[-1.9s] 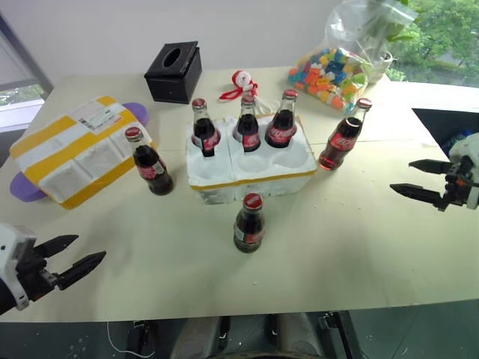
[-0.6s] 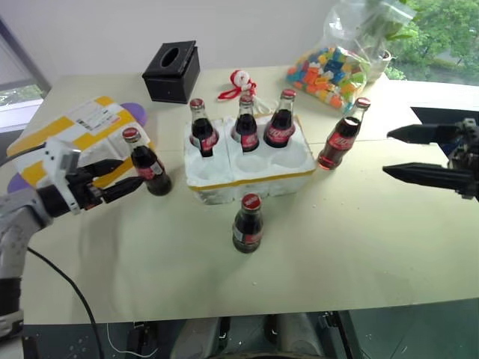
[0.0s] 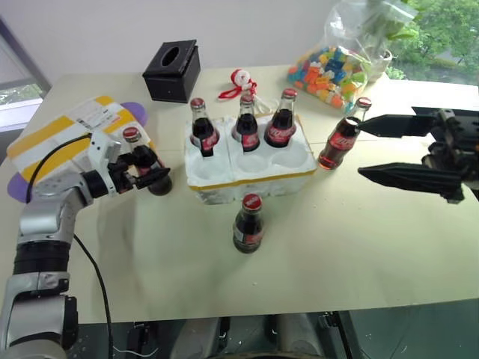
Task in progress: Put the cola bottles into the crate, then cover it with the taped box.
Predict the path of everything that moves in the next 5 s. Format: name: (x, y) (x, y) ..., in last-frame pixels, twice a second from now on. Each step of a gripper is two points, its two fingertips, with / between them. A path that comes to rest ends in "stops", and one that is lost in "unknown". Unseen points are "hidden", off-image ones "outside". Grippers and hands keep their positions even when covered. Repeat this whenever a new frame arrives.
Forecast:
glass cola bottle: (150, 164) (147, 168) (169, 105) (197, 123) (205, 145) (206, 152) (206, 155) stops
glass cola bottle: (249, 225) (249, 225) (249, 225) (249, 225) (249, 225) (249, 225) (249, 225) (249, 225) (252, 225) (263, 220) (264, 143)
left gripper: (150, 152)/(171, 169) (151, 158)/(171, 174) (184, 107)/(200, 128) (208, 126)/(222, 145) (213, 147)/(227, 166) (208, 160)/(217, 183) (198, 174)/(201, 205) (188, 188)/(184, 226) (189, 185)/(185, 224) (192, 179)/(189, 218) (195, 170)/(194, 207)
right gripper: (356, 126)/(357, 171) (341, 126)/(342, 169) (336, 135)/(334, 173) (341, 138)/(334, 173) (336, 142)/(328, 175) (313, 160)/(307, 193) (284, 180)/(283, 216) (255, 201)/(260, 240) (241, 211)/(245, 245) (239, 213)/(242, 242) (243, 142)/(238, 161)

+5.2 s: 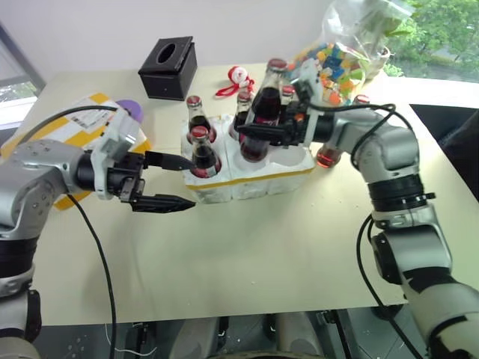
glass cola bottle: (264, 112) (251, 144) (249, 151) (251, 152) stops
glass cola bottle: (344, 138) (344, 138) (344, 138) (344, 138) (344, 138) (346, 114) (349, 85) (331, 77) (302, 124) (299, 133) (295, 142)
left gripper: (196, 166)/(196, 203) (199, 159)/(201, 198) (202, 154)/(206, 193) (204, 150)/(211, 189) (206, 145)/(216, 184) (207, 146)/(218, 184) (208, 147)/(219, 185) (207, 147)/(218, 185) (205, 144)/(217, 182) (145, 163)/(158, 192) (84, 181)/(98, 201)
right gripper: (245, 113)/(236, 129) (237, 143)/(229, 160) (272, 142)/(258, 158) (318, 137)/(297, 148) (364, 132)/(337, 138) (356, 107)/(329, 115) (349, 76)/(321, 86) (325, 71)/(298, 83) (299, 116)/(276, 131) (310, 117)/(294, 138) (322, 118)/(311, 146)

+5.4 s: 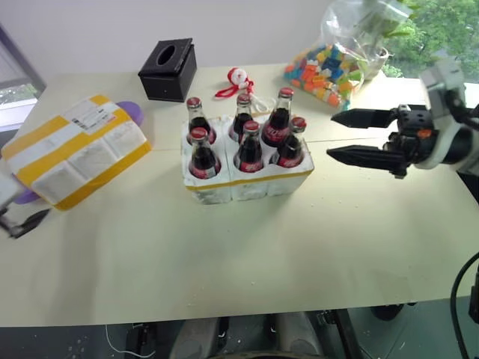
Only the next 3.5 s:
white foam box with yellow tape: (81, 150) (81, 150) (81, 148) (90, 124) (139, 42) (242, 74) (245, 108) (251, 126)
left gripper: (36, 196)/(51, 209) (23, 196)/(31, 216) (36, 182)/(47, 200) (39, 155)/(43, 161) (64, 73)/(68, 80) (151, 85)/(153, 92) (174, 107)/(175, 114) (176, 140)/(177, 160)
right gripper: (331, 118)/(326, 152) (337, 114)/(329, 146) (345, 123)/(339, 156) (347, 134)/(342, 168) (350, 141)/(344, 175) (350, 144)/(342, 175) (348, 139)/(339, 168) (347, 143)/(338, 171)

